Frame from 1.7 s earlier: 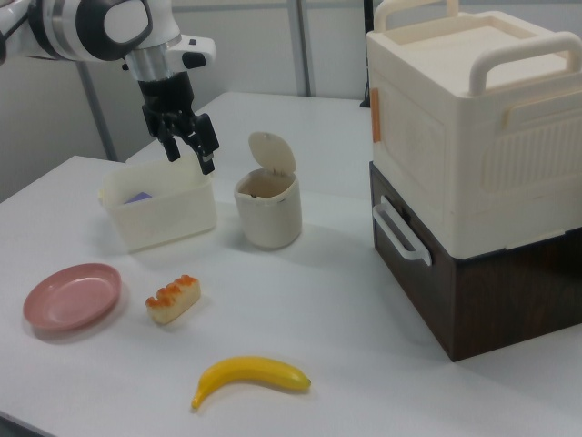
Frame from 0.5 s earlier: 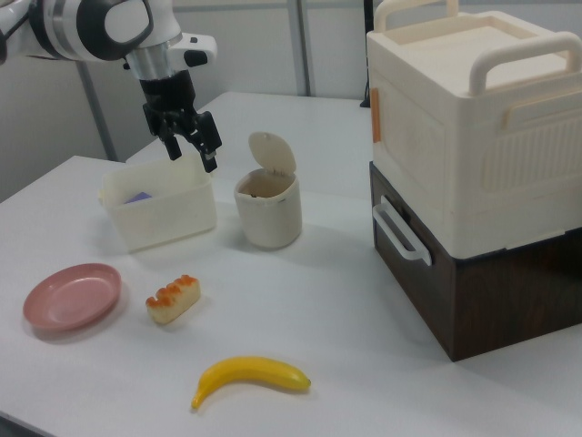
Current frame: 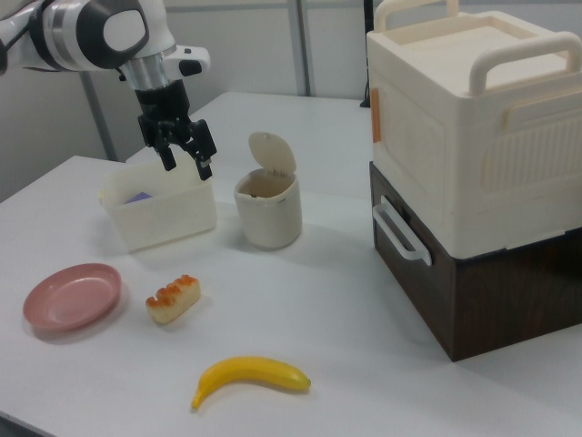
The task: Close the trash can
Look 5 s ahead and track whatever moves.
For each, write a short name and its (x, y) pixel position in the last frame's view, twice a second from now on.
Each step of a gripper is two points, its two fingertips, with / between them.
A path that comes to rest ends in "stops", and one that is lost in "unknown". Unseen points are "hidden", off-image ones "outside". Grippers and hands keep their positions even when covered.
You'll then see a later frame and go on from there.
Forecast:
small cream trash can with lid: (269, 197) (269, 197) (269, 197) (269, 197) (269, 197) (269, 199) (268, 204) (267, 207) (266, 208) (266, 205) (267, 199)
gripper: (206, 176)/(174, 168) (208, 173)/(175, 165) (217, 170)/(203, 169) (251, 160)/(251, 160) (262, 105)/(262, 105) (284, 125)/(284, 125) (273, 147)/(273, 147) (258, 176)/(258, 176) (263, 196)/(263, 196) (264, 198)/(264, 198) (264, 184)/(264, 184)

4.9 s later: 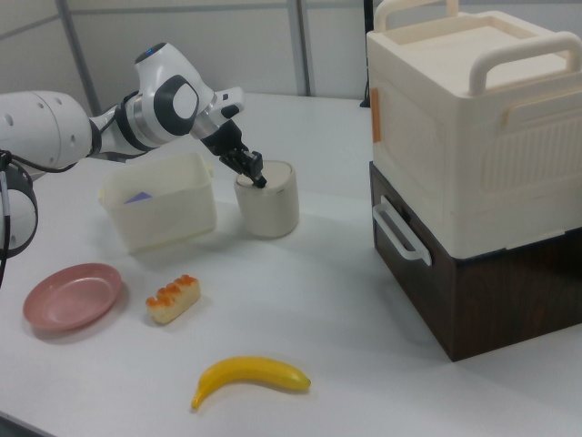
gripper: (264, 185)/(264, 184) (263, 185)/(262, 185) (254, 228)/(254, 228) (255, 217)/(253, 217) (250, 187)/(248, 187) (255, 176)/(253, 176) (269, 145)/(265, 142) (242, 151)/(236, 148) (234, 142)/(226, 138) (222, 152)/(213, 148) (217, 158)/(200, 152)

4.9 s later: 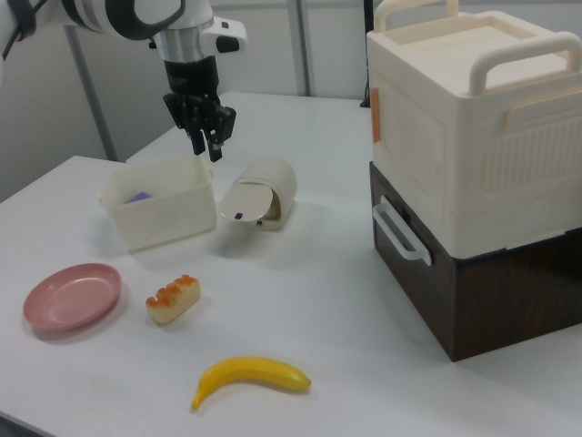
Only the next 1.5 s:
gripper: (217, 158)/(201, 152) (226, 156)/(190, 142) (226, 156)/(190, 146) (226, 160)/(190, 150)

